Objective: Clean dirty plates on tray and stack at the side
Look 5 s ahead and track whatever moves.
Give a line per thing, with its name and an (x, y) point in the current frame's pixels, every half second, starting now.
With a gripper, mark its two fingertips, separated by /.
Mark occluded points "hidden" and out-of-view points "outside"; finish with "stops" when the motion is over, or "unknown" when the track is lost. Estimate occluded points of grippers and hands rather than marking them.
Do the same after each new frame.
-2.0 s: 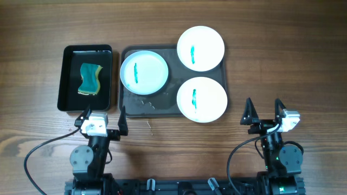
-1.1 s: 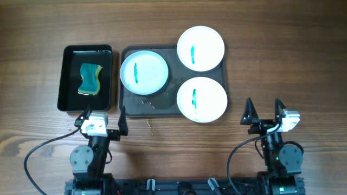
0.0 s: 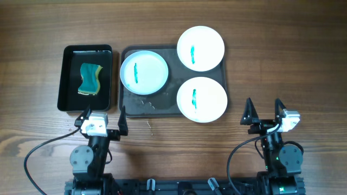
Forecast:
robot's left gripper: (93, 104)/(122, 107) (93, 104)/(122, 107) (90, 101)/(120, 103) (91, 87)/(122, 92) (95, 69)/(124, 70) (94, 75)/(121, 71) (73, 81)/(99, 70) (72, 81)/(98, 70) (71, 81)/(98, 70) (73, 83)/(99, 72) (73, 80)/(93, 74)
robot's right gripper: (249, 98)/(276, 99) (248, 99)/(275, 99) (246, 98)/(272, 95) (242, 87)/(270, 82) (230, 59)/(256, 58) (206, 60)/(226, 61) (171, 58)/(188, 59) (163, 68)/(172, 69) (167, 70)/(171, 70) stops

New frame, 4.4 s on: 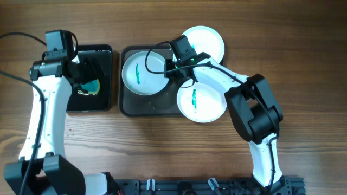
green and yellow sponge: (90, 79) (90, 79) (90, 79) (91, 79) (92, 73) (100, 61) (136, 63) (141, 75) (141, 76) (141, 79) (143, 75)
robot's left gripper: (71, 81)/(98, 71) (74, 81)/(96, 74) (82, 77)/(95, 74) (90, 78)/(94, 77) (93, 77)/(93, 77) (96, 54)/(96, 54) (139, 64)/(139, 64) (142, 73)/(142, 73) (140, 75)/(140, 75) (141, 79)/(141, 79) (151, 76)/(151, 76)

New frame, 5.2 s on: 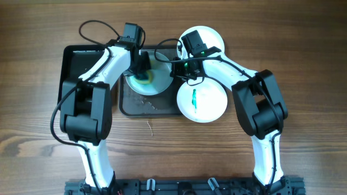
green and yellow sponge: (144, 73) (149, 79) (146, 71) (151, 76) (150, 77) (146, 75) (142, 73) (131, 68) (100, 64) (96, 66) (96, 66)
light blue plate: (150, 73) (149, 77) (148, 75) (148, 76) (148, 76) (148, 76) (149, 76) (149, 76) (152, 73) (156, 52) (158, 51)
robot's left gripper: (142, 69)/(142, 69) (153, 78)/(153, 78) (143, 68)/(143, 68) (147, 83)/(147, 83) (143, 68)/(143, 68) (149, 81)/(149, 81) (145, 70)/(145, 70) (128, 65)/(128, 65) (97, 60)/(97, 60) (92, 61)/(92, 61) (92, 61)/(92, 61)
robot's right gripper: (172, 75)/(172, 75) (171, 76)/(171, 76) (171, 76)/(171, 76) (170, 78)/(170, 78) (171, 76)/(172, 76) (170, 78)/(170, 78) (171, 77)/(171, 77) (172, 78)/(172, 78) (175, 68)/(176, 68) (176, 53)/(176, 53) (175, 47)/(175, 47)

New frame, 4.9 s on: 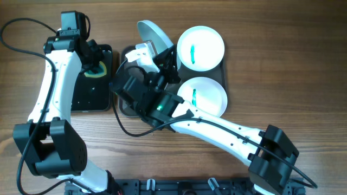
green and yellow sponge: (96, 66) (96, 66) (114, 63) (119, 62) (120, 62) (120, 62) (120, 62) (120, 62) (120, 62) (120, 62) (128, 66)
light blue plate: (159, 47) (153, 68) (192, 56) (242, 62) (256, 72) (255, 75) stops
white plate: (202, 100) (202, 100) (202, 100) (202, 100) (202, 100) (202, 100) (202, 100) (198, 99) (170, 93) (154, 89) (153, 89)
robot's left gripper: (92, 61)/(92, 61) (92, 61)/(92, 61) (110, 58)/(111, 58) (116, 56)/(117, 56) (117, 58)/(117, 58) (117, 58)/(117, 58) (117, 57)/(117, 57) (117, 57)/(117, 57) (117, 57)/(117, 57) (117, 57)/(117, 57) (124, 58)/(124, 58)
robot's right gripper: (175, 47)/(175, 47) (173, 63)/(173, 63) (211, 56)/(211, 56) (269, 74)/(269, 74) (274, 85)/(276, 86) (257, 83)/(264, 88) (226, 98)/(232, 99) (223, 101)/(224, 102) (187, 92)/(187, 92) (176, 88)/(181, 89) (177, 91)/(177, 91)

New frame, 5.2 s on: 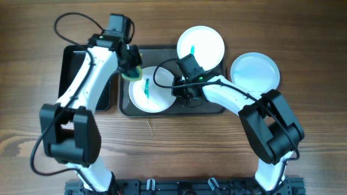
green and yellow sponge: (132, 68) (147, 83) (162, 81) (157, 81) (153, 83) (158, 83) (153, 87) (151, 92) (148, 93) (147, 91) (158, 80)
white plate: (153, 89) (156, 85) (158, 82) (157, 83) (156, 85) (156, 86) (155, 89) (154, 90) (154, 88) (155, 86) (158, 83)
robot's left gripper: (132, 65)/(132, 65) (149, 83)/(149, 83) (167, 80)/(167, 80) (148, 76)/(148, 76) (156, 85)/(156, 85) (165, 75)/(165, 75) (146, 86)/(146, 86) (158, 90)/(158, 90) (160, 98)/(160, 98) (140, 89)/(140, 89) (159, 76)/(159, 76)

